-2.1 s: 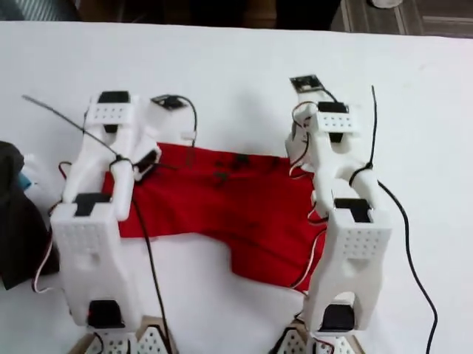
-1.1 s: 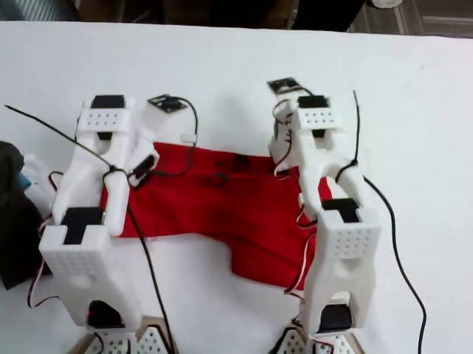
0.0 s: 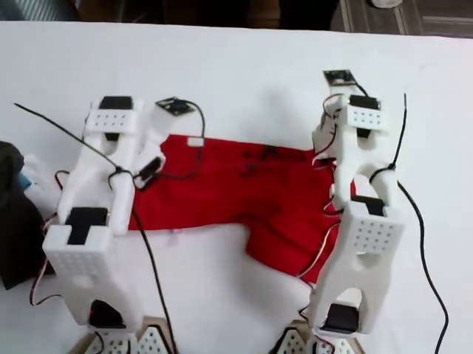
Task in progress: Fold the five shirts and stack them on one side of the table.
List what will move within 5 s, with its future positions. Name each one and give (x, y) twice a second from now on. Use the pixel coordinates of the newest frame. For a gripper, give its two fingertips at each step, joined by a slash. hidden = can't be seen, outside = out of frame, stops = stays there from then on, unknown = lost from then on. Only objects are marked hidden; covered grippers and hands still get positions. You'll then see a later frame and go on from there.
left gripper: (134, 170)/(129, 166) (146, 186)/(140, 182) (135, 170)/(130, 167) (133, 168)/(128, 164) (131, 166)/(126, 162) stops
right gripper: (334, 162)/(341, 161) (343, 125)/(352, 125) (328, 153)/(338, 150) (311, 181)/(322, 176) (294, 208)/(306, 201) (281, 230)/(293, 221) (275, 249)/(290, 235) (285, 252)/(302, 235) (291, 266)/(305, 246) (296, 268)/(312, 248) (305, 257)/(320, 237)

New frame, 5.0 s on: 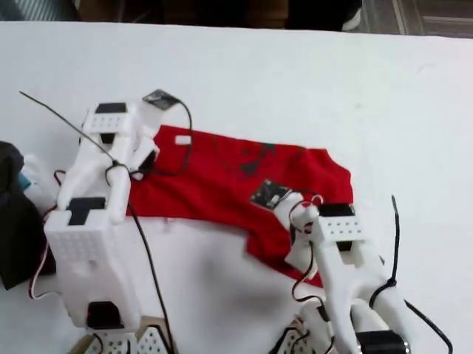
red shirt: (241, 193) (241, 193) (241, 193) (238, 191) (234, 184) (231, 179) stops
left gripper: (129, 164)/(124, 160) (129, 164)/(124, 160) (129, 164)/(124, 160) (129, 164)/(124, 160) (129, 164)/(124, 160) (129, 164)/(124, 160) (129, 164)/(124, 160) (129, 164)/(124, 160) (129, 164)/(124, 160) (127, 164)/(119, 161) (118, 167)/(96, 165)
right gripper: (305, 257)/(320, 237) (300, 272)/(311, 249) (291, 265)/(299, 248) (290, 246)/(294, 240) (294, 221)/(298, 215) (300, 192)/(305, 187) (305, 167)/(310, 160) (299, 179)/(309, 168) (331, 194)/(340, 186) (332, 194)/(342, 186) (335, 200)/(344, 192)

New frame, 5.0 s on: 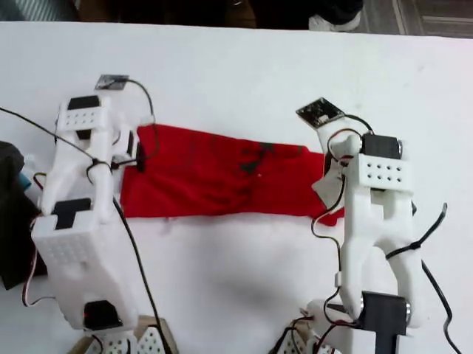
red shirt: (228, 176) (228, 176) (225, 176) (242, 177) (262, 178) (282, 180) (286, 181) stops
left gripper: (118, 167)/(96, 165) (131, 167)/(108, 166) (126, 157)/(117, 156) (176, 148)/(171, 146) (248, 158)/(244, 154) (322, 171)/(319, 167) (328, 171)/(318, 153) (253, 140)/(234, 128) (151, 124)/(133, 119) (78, 143)/(63, 144) (53, 155)/(40, 157)
right gripper: (335, 200)/(344, 192) (341, 199)/(351, 192) (368, 232)/(378, 229) (371, 243)/(378, 244) (370, 243)/(377, 245) (370, 243)/(377, 245) (370, 243)/(377, 245) (371, 243)/(378, 244) (312, 176)/(322, 174) (278, 170)/(286, 167) (291, 185)/(299, 182)

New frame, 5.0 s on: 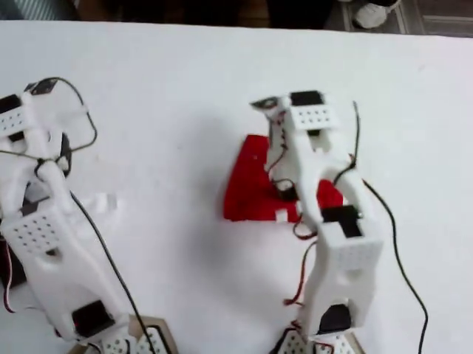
red shirt: (285, 183) (285, 190) (285, 190) (287, 195) (288, 198) (288, 199) (288, 200) (288, 201) (288, 202) (289, 201) (293, 194)
left gripper: (53, 155)/(40, 157) (65, 153)/(52, 155) (67, 152)/(53, 154) (67, 152)/(53, 154) (67, 152)/(53, 154) (67, 152)/(54, 154) (72, 150)/(59, 152) stops
right gripper: (291, 185)/(299, 182) (299, 167)/(307, 163) (279, 164)/(287, 160) (296, 175)/(303, 172) (319, 195)/(325, 192) (336, 217)/(342, 213) (316, 222)/(321, 217) (320, 218)/(328, 214) (344, 196)/(356, 194) (349, 180)/(361, 181) (350, 166)/(359, 166)

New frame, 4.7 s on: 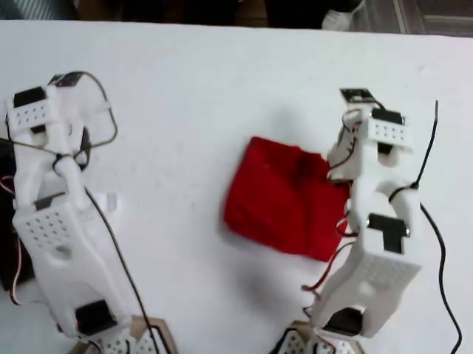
red shirt: (290, 201) (296, 190) (299, 181) (296, 183) (294, 184) stops
left gripper: (74, 149)/(61, 151) (74, 149)/(61, 151) (74, 149)/(61, 151) (104, 135)/(91, 136) (148, 126)/(134, 124) (233, 138)/(217, 135) (257, 157)/(239, 154) (260, 151)/(249, 149) (251, 149)/(244, 146) (242, 142)/(230, 139) (239, 154)/(225, 151)
right gripper: (346, 178)/(356, 179) (352, 157)/(361, 157) (352, 139)/(361, 137) (350, 143)/(364, 143) (348, 158)/(364, 158) (342, 207)/(356, 207) (339, 218)/(350, 218) (339, 218)/(350, 218) (339, 218)/(350, 218) (344, 208)/(356, 208) (348, 180)/(362, 181)

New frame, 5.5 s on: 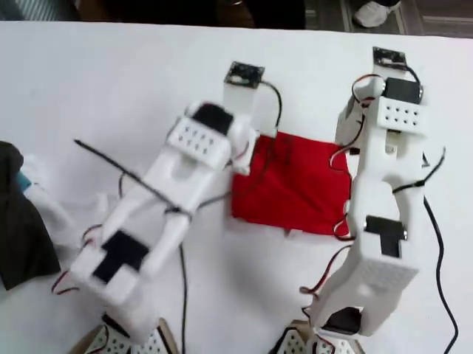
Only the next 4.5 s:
left gripper: (236, 171)/(222, 168) (239, 206)/(224, 202) (240, 207)/(226, 204) (240, 209)/(227, 207) (241, 209)/(229, 207) (242, 208)/(230, 206) (244, 207)/(232, 205) (241, 209)/(230, 207) stops
right gripper: (352, 147)/(367, 149) (338, 159)/(352, 161) (333, 154)/(347, 156) (328, 150)/(342, 151) (328, 150)/(342, 151) (329, 151)/(342, 153) (329, 152)/(342, 154) (330, 149)/(342, 151) (321, 159)/(332, 160) (322, 166)/(331, 166)

